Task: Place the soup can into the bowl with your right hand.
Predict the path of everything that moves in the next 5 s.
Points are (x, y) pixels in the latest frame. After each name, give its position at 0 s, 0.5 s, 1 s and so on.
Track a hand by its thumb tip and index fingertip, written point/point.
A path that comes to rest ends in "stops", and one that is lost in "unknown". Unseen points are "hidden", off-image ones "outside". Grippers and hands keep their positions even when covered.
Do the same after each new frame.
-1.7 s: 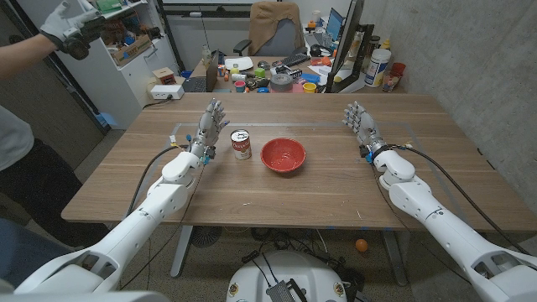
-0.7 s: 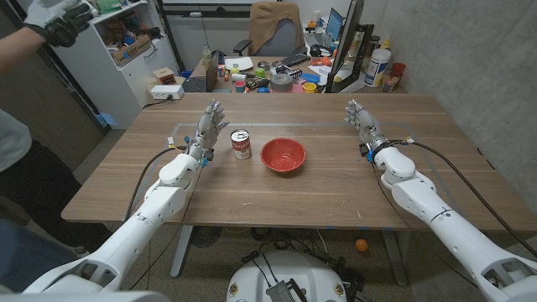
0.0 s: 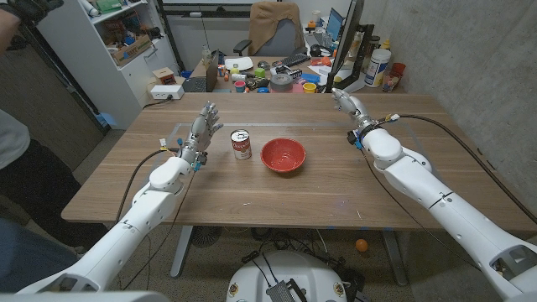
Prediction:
left robot hand: (223, 125)/(215, 105) (211, 126)/(202, 105) (200, 127)/(190, 106) (188, 128)/(178, 107) (187, 128)/(177, 107) (188, 129)/(178, 107) (188, 130)/(178, 108) stops
right robot hand: (335, 107)/(333, 90) (314, 98)/(313, 82) (293, 89)/(293, 75) (272, 80)/(274, 67) (248, 85)/(252, 71) (232, 97)/(237, 81) (225, 110)/(229, 93) (221, 123)/(221, 103) (222, 133)/(218, 112) (228, 143)/(220, 121) (231, 148)/(221, 127)

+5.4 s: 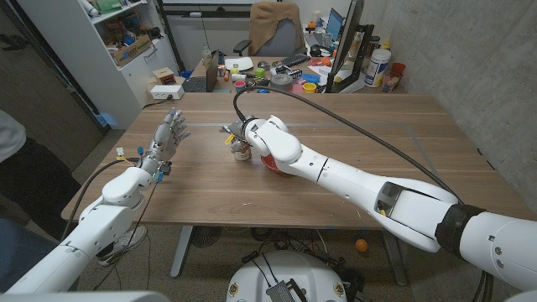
red and white soup can: (242, 146) (242, 149) (242, 152) (240, 150) (235, 144) (232, 136) (236, 127) (246, 122) (258, 121) (270, 119) (277, 124)
left robot hand: (190, 133)/(181, 112) (190, 133)/(182, 111) (192, 132)/(183, 110) (193, 131)/(185, 109) (196, 130)/(188, 109) (197, 129)/(190, 108) (197, 128)/(190, 106) (198, 126)/(191, 105) (200, 124)/(193, 103) (202, 123)/(195, 101) (202, 121)/(196, 99)
right robot hand: (232, 151)/(221, 130) (233, 154)/(221, 134) (233, 157)/(224, 138) (231, 155)/(224, 138) (226, 151)/(221, 135) (223, 144)/(219, 130) (227, 134)/(224, 120) (235, 129)/(233, 115) (247, 127)/(246, 113) (259, 125)/(258, 111) (266, 129)/(265, 115)

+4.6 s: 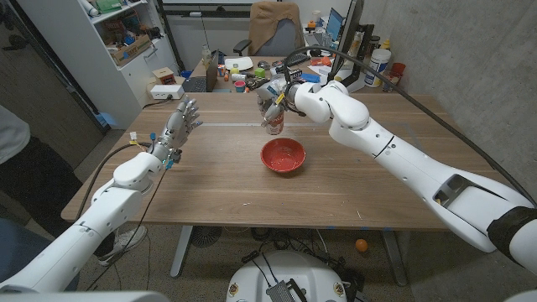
red and white soup can: (274, 119) (278, 125) (283, 131) (286, 137) (284, 142) (283, 147) (282, 151) stops
right robot hand: (263, 125)/(262, 111) (268, 130)/(267, 116) (273, 135)/(271, 122) (276, 140)/(274, 127) (274, 145)/(274, 132) (273, 150)/(273, 137) (272, 153)/(272, 140) (272, 156)/(269, 142) (271, 156)/(267, 144) (266, 147)/(267, 141) (262, 150)/(267, 143)

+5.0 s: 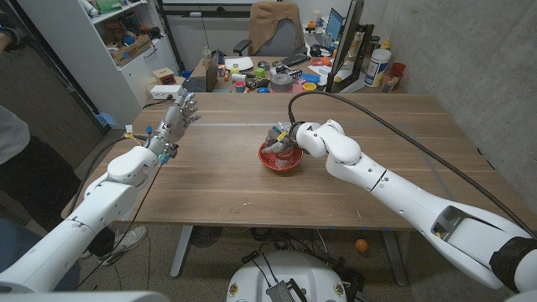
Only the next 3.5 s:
right robot hand: (262, 150)/(267, 143) (261, 145)/(266, 137) (260, 140)/(266, 131) (259, 134)/(265, 126) (260, 124)/(267, 116) (264, 109)/(271, 99) (268, 93)/(275, 82) (272, 81)/(278, 69)

